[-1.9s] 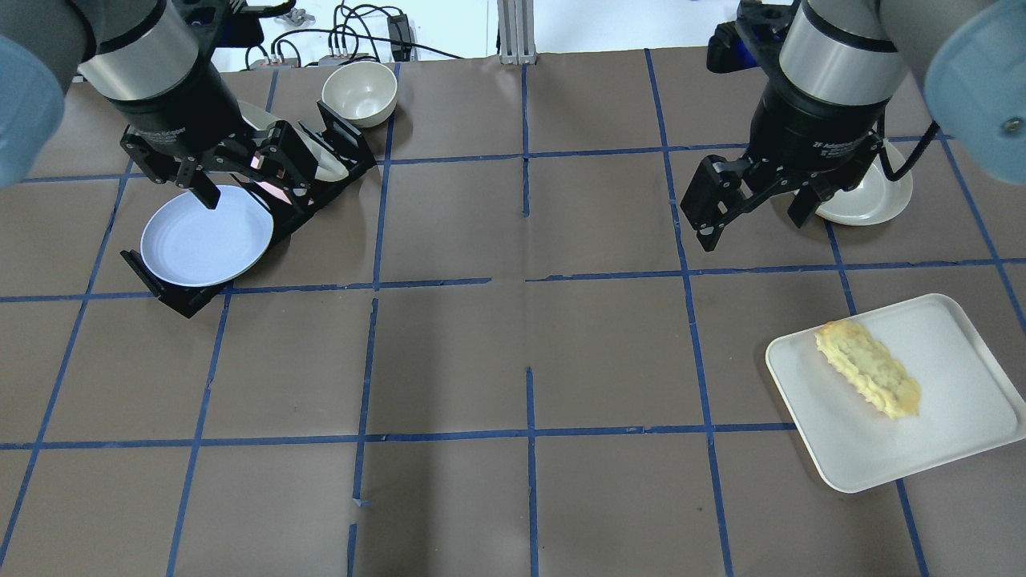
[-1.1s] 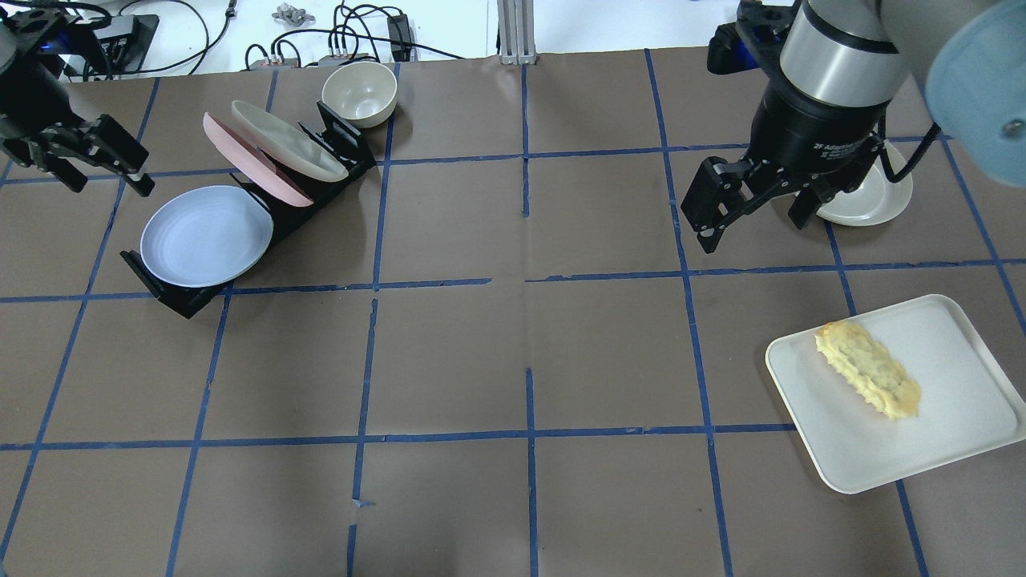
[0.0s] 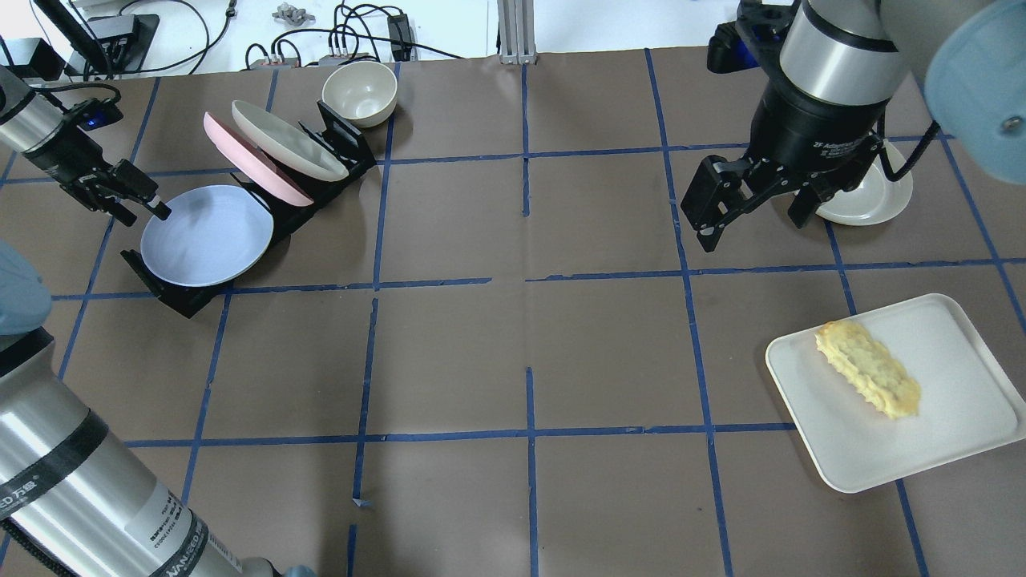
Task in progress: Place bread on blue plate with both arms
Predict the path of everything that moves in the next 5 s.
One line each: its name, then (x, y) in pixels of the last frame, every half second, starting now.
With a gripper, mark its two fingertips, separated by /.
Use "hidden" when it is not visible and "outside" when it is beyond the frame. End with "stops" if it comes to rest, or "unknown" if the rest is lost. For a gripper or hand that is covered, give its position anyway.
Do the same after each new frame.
blue plate: (207, 236) (207, 236) (203, 233) (183, 230) (166, 229) (224, 250) (333, 278) (433, 272) (498, 274) (535, 279) (545, 286)
robot's left gripper: (134, 216)/(168, 210) (158, 234)/(179, 228) (160, 226)/(163, 226) (136, 217)/(139, 216) (109, 215)/(112, 214) (166, 234)/(170, 233) (276, 266)/(280, 265) (385, 263)/(389, 263) (455, 262)/(459, 261) (483, 272)/(488, 272) (472, 270)/(487, 269)
robot's right gripper: (707, 243)/(791, 222) (707, 243)/(792, 222) (707, 243)/(791, 222) (707, 243)/(792, 222) (708, 243)/(792, 222) (708, 242)/(791, 221) (713, 240)/(799, 219) (717, 242)/(803, 220) (716, 252)/(802, 230) (725, 264)/(804, 237) (840, 291)/(898, 258)

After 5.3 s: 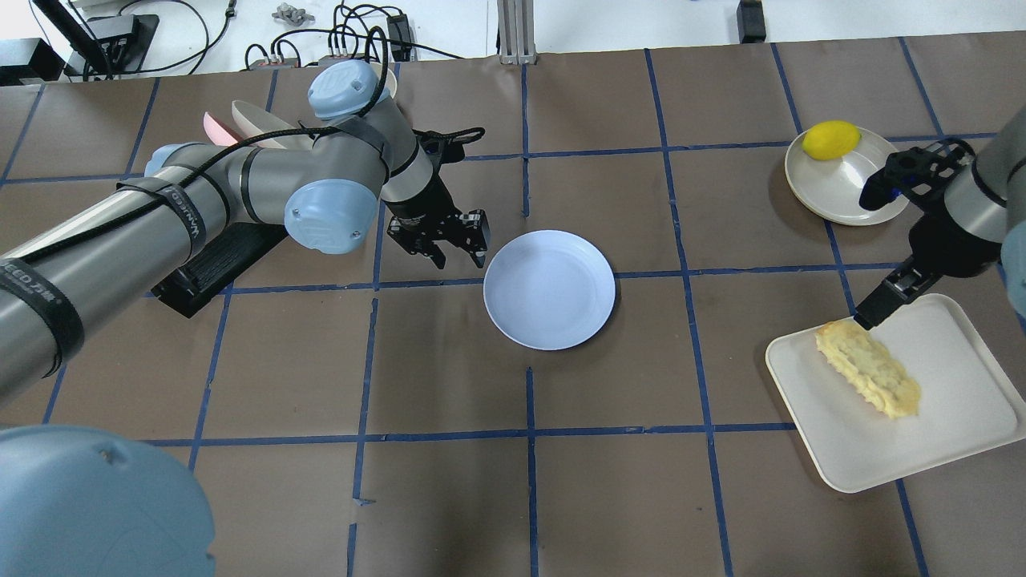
long yellow bread: (867, 367) (867, 367) (867, 367) (867, 367) (862, 370) (793, 341) (707, 315) (618, 292) (552, 274) (556, 267) (558, 263)
robot's left gripper: (446, 260)/(478, 259) (344, 231)/(402, 228) (254, 216)/(325, 221) (218, 226)/(299, 232) (214, 213)/(296, 218) (224, 220)/(306, 221) (219, 216)/(303, 212) (212, 216)/(297, 212) stops
robot's right gripper: (863, 319)/(912, 283) (861, 359)/(905, 319) (867, 366)/(908, 327) (859, 383)/(898, 347) (860, 386)/(885, 370) (797, 353)/(804, 350) (720, 307)/(727, 304) (598, 284)/(605, 282) (552, 275)/(562, 272) (537, 262)/(584, 248) (588, 232)/(645, 216)

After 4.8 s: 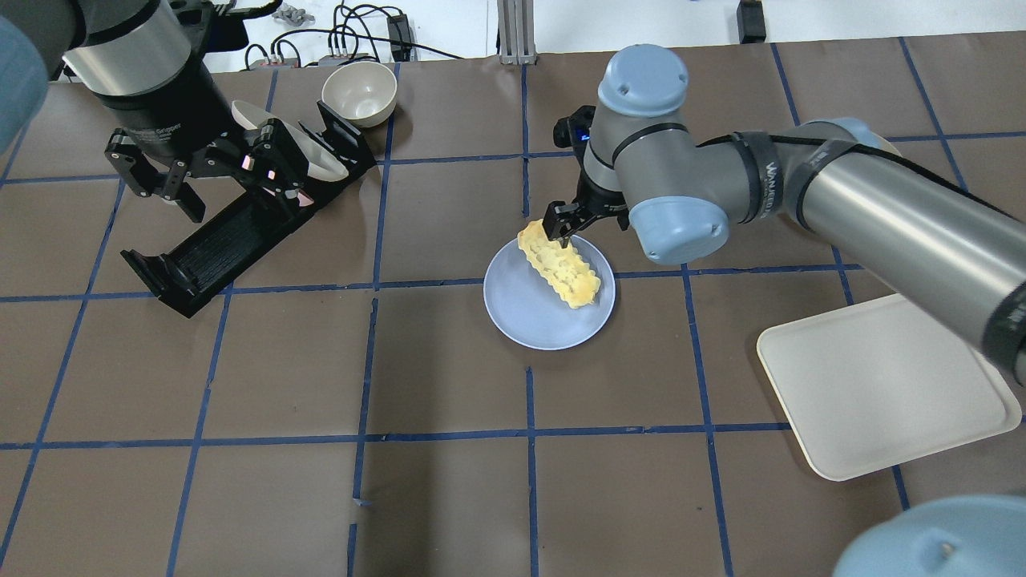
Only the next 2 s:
robot's right gripper: (565, 241)/(620, 225) (654, 219)/(721, 204) (709, 230)/(788, 214) (715, 242)/(797, 226) (718, 243)/(800, 226)

